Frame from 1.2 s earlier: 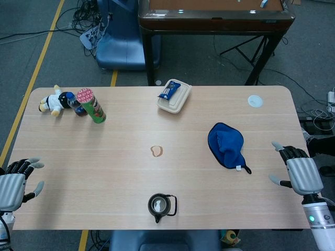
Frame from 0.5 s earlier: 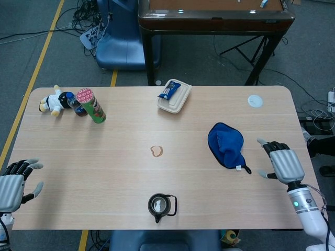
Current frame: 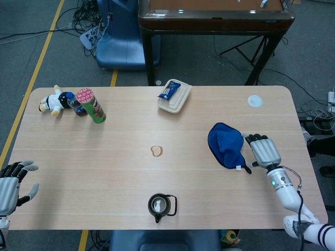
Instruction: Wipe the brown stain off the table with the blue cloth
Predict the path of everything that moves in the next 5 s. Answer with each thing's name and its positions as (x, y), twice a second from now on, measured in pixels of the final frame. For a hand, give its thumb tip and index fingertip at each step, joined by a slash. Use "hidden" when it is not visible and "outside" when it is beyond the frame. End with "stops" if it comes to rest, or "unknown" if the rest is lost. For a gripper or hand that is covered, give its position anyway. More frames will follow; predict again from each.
blue cloth: (227, 146) (227, 146) (223, 146) (203, 136) (177, 139) (155, 146) (153, 151) (160, 146) (159, 147) (161, 147) (165, 145)
left hand: (38, 185)/(38, 168) (37, 185)/(37, 168) (35, 185)/(35, 168) (33, 184)/(33, 167) (30, 185)/(30, 168) stops
right hand: (245, 163)/(242, 134) (236, 156)/(232, 132) (228, 151)/(223, 133) (211, 140)/(206, 125) (183, 141)/(178, 127) (160, 147)/(154, 135) (158, 153)/(152, 142) (167, 146)/(161, 135) (163, 150)/(158, 139) (167, 149)/(161, 138) (173, 145)/(167, 134)

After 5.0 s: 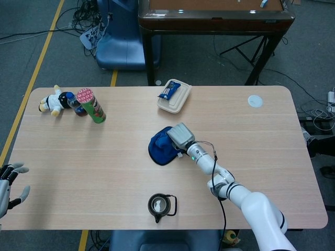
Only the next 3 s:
blue cloth: (165, 145) (164, 143) (154, 157) (185, 143) (207, 145) (210, 150) (210, 150)
left hand: (29, 187)/(29, 169) (29, 187)/(28, 170) (31, 186)/(31, 169) (32, 185)/(32, 168) (35, 184)/(35, 167) stops
right hand: (173, 145)/(167, 134) (169, 148)/(162, 136) (157, 161)/(150, 150) (192, 144)/(185, 132) (213, 146)/(208, 125) (226, 152)/(221, 118) (240, 152)/(237, 120)

